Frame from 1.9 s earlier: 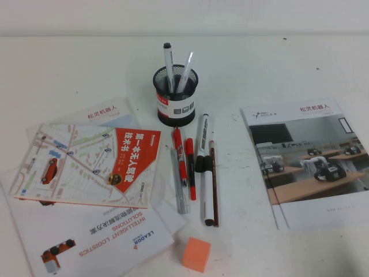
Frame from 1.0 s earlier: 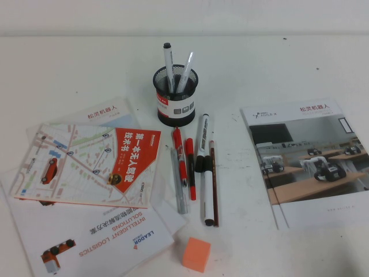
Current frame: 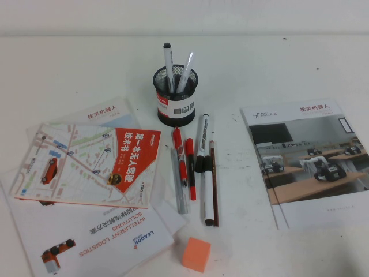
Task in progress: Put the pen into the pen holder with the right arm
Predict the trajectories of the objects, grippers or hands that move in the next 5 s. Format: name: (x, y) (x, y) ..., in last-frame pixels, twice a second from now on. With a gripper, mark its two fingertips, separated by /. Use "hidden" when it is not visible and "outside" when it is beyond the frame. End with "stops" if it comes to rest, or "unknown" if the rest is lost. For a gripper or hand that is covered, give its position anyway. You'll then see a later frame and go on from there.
robot's right gripper: outside outside outside outside outside (365, 174)/(365, 174) (300, 164)/(300, 164) (232, 169)/(232, 169) (213, 191)/(213, 191) (212, 190)/(215, 190) (200, 191)/(216, 189)

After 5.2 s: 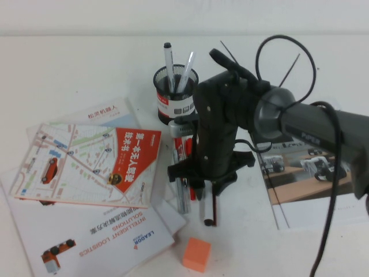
white marker with black cap: (208, 190) (203, 185) (207, 183) (199, 163) (189, 131) (199, 82) (205, 36) (187, 44) (184, 81) stops
red and black marker: (191, 168) (179, 164) stops
red retractable pen: (180, 156) (170, 155) stops
translucent grey pen: (178, 181) (171, 181) stops
robot's right gripper: (200, 195)/(215, 192) (201, 185)/(207, 184) (202, 186)/(210, 184) (205, 158)/(212, 156) (189, 134)/(197, 134) (194, 73)/(200, 72) (201, 40)/(207, 38) (183, 48)/(189, 47) (181, 23)/(185, 22) (234, 25)/(234, 25) (313, 75)/(313, 75)

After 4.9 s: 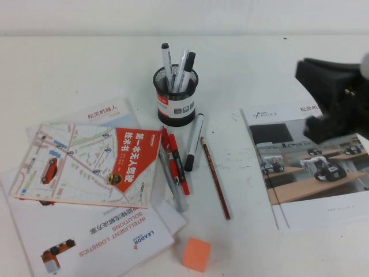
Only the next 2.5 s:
robot's right gripper: (302, 66)/(302, 66) (368, 121)/(368, 121) outside outside outside outside

